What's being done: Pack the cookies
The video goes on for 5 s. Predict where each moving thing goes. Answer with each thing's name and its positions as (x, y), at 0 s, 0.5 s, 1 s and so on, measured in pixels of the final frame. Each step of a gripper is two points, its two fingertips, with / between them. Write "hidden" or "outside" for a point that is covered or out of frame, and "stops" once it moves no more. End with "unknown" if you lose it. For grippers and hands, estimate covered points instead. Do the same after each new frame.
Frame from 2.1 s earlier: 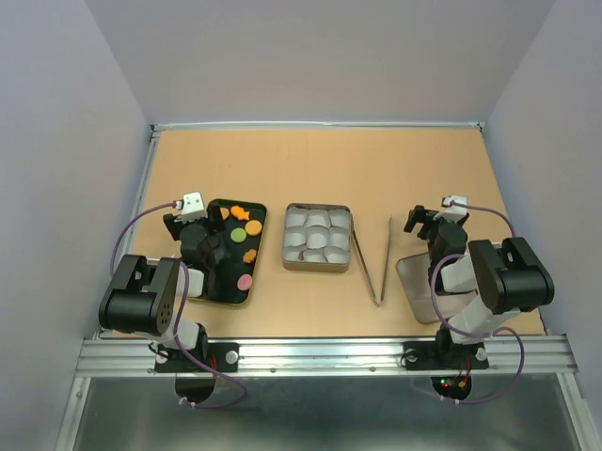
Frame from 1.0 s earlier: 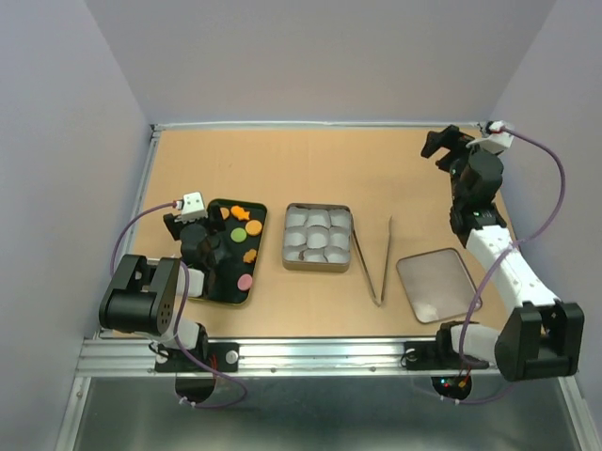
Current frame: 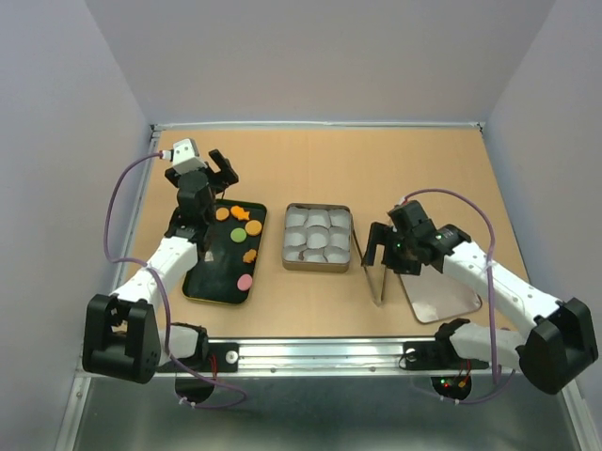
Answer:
metal tongs: (374, 257) (374, 257) (374, 257) (375, 257) (374, 243) (370, 191) (369, 166) (332, 158) (320, 161) (319, 160) (319, 150)
robot's left gripper: (198, 171)/(225, 160) (196, 168)/(224, 157) (197, 169)/(225, 158) (199, 170)/(227, 159) (217, 169)/(245, 162) (290, 183)/(312, 185) (312, 180)/(318, 178) (322, 175)/(320, 175) (327, 175)/(326, 173) (329, 162)/(330, 163) (336, 158)/(338, 158)
robot's right gripper: (364, 263)/(394, 270) (358, 276)/(389, 281) (362, 279)/(393, 283) (365, 272)/(387, 274) (379, 265)/(389, 266) (367, 199)/(376, 201) (369, 180)/(374, 182) (335, 175)/(338, 176) (326, 182)/(327, 183) stops

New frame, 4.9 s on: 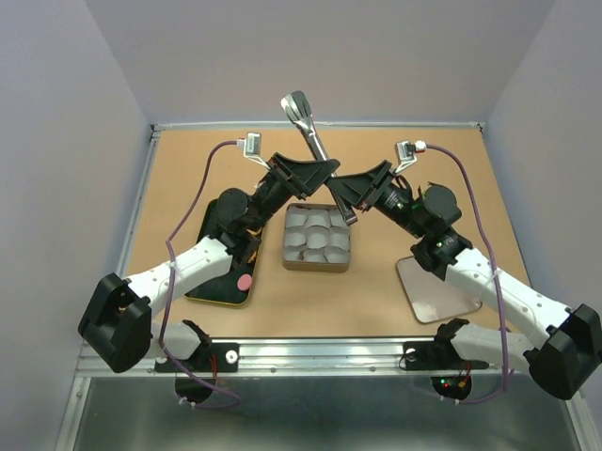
metal tongs: (318, 154) (320, 145) (319, 146) (319, 145) (320, 141) (319, 137) (301, 145) (257, 172) (241, 202) (238, 230) (239, 236)
robot's left gripper: (336, 161)/(338, 161) (333, 150)/(336, 150) (331, 157)/(335, 157) (330, 159)/(335, 159) (330, 161)/(336, 161) (329, 164)/(333, 164) (314, 165)/(320, 165) (253, 183)/(265, 181) (226, 220)/(242, 217) (223, 248)/(241, 245) (232, 261)/(249, 259)
robot's right gripper: (323, 181)/(324, 182) (326, 200)/(330, 202) (326, 206)/(329, 208) (322, 207)/(324, 208) (317, 198)/(319, 199) (316, 195)/(319, 197) (318, 189)/(326, 194) (332, 195)/(347, 197) (335, 201)/(351, 203) (335, 206)/(352, 209) (333, 211)/(349, 214)

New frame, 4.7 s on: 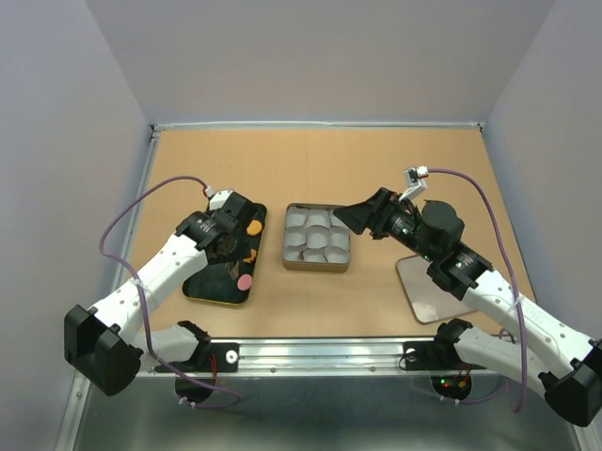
metal tongs: (237, 238) (240, 235) (243, 232) (245, 231) (246, 233) (246, 236) (245, 227) (244, 230) (244, 224) (250, 209) (289, 220)
orange fish-shaped cookie: hidden hidden hidden hidden hidden (258, 216) (260, 215) (258, 215) (256, 209) (264, 193) (311, 203)
robot's left gripper: (223, 258)/(241, 254) (232, 258)/(249, 255) (230, 253)/(246, 251) (235, 248)/(251, 247) (236, 252)/(246, 252) (238, 251)/(244, 251) (236, 248)/(252, 246) (241, 247)/(255, 245) (244, 247)/(252, 246) (242, 215)/(250, 214) (288, 234)/(296, 236)
robot's right gripper: (335, 209)/(352, 211) (333, 211)/(349, 215) (334, 213)/(350, 216) (333, 213)/(351, 216) (334, 213)/(351, 216) (334, 213)/(351, 216) (334, 213)/(351, 216) (335, 217)/(352, 221) (334, 218)/(351, 222) (335, 217)/(353, 221) (340, 219)/(359, 223)

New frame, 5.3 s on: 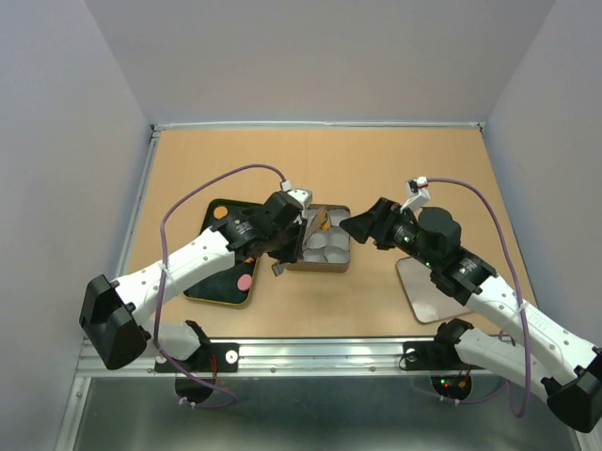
metal tongs: (302, 240) (300, 243) (298, 246) (295, 250) (279, 239) (242, 231) (239, 253) (239, 256) (240, 271) (240, 278) (242, 278)
orange fish-shaped cookie: (324, 224) (320, 226) (316, 229) (312, 231) stops
robot's left gripper: (293, 253)/(300, 255) (287, 261)/(295, 263) (287, 264)/(295, 266) (284, 264)/(297, 268) (274, 249)/(290, 253) (226, 246)/(245, 244) (222, 270)/(241, 267) (225, 273)/(243, 270) (227, 290)/(242, 290) stops
robot's right gripper: (341, 220)/(361, 225) (341, 221)/(361, 225) (342, 226)/(362, 230) (344, 228)/(364, 233) (344, 229)/(364, 234) (343, 230)/(364, 235) (343, 231)/(363, 235) (343, 233)/(364, 237) (346, 235)/(365, 240) stops

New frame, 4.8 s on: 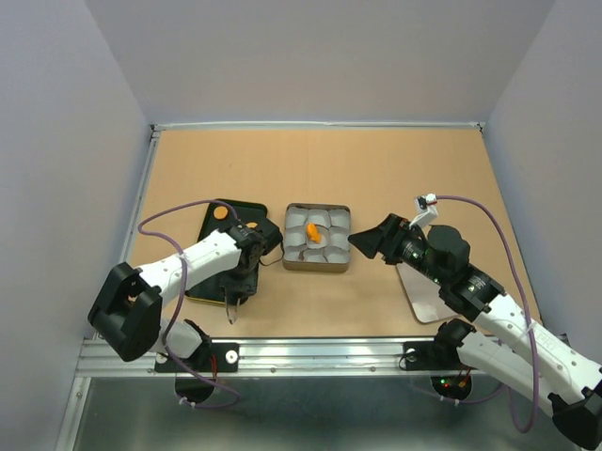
metal tongs: (241, 281) (244, 274) (247, 268) (250, 260) (252, 252) (251, 247) (252, 237) (258, 238) (256, 233) (258, 212) (276, 200)
round orange cookie: (251, 229) hidden hidden hidden hidden (262, 221) (262, 221) hidden hidden hidden hidden
robot's left gripper: (222, 294)/(241, 296) (233, 282)/(252, 283) (236, 279)/(250, 280) (237, 276)/(246, 277) (244, 266)/(261, 266) (236, 267)/(257, 267) (236, 257)/(257, 258) (242, 251)/(261, 254) (245, 253)/(257, 255) (244, 229)/(256, 230) (272, 219)/(284, 222)

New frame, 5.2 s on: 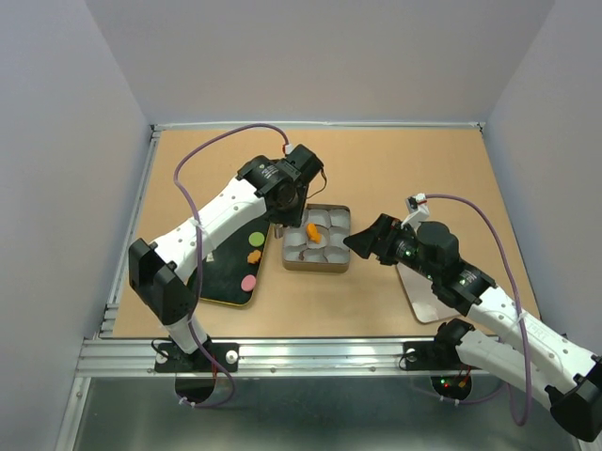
metal tongs: (288, 203) (292, 213) (292, 214) (292, 214) (246, 211) (231, 215) (228, 219) (231, 223) (232, 225) (233, 227) (233, 235)
robot's left gripper: (280, 223)/(292, 226) (282, 229)/(294, 232) (279, 228)/(293, 231) (277, 226)/(292, 230) (235, 227)/(252, 227) (213, 238)/(230, 237) (219, 242)/(235, 241) (221, 244)/(237, 243) (221, 240)/(236, 240) (221, 242)/(236, 242) (224, 249)/(234, 249)
robot's right gripper: (345, 238)/(365, 243) (345, 238)/(365, 242) (345, 238)/(365, 242) (346, 242)/(366, 246) (345, 243)/(365, 248) (341, 247)/(362, 252) (339, 251)/(361, 255) (337, 253)/(360, 257) (336, 253)/(359, 257) (337, 249)/(360, 253) (339, 246)/(361, 249)

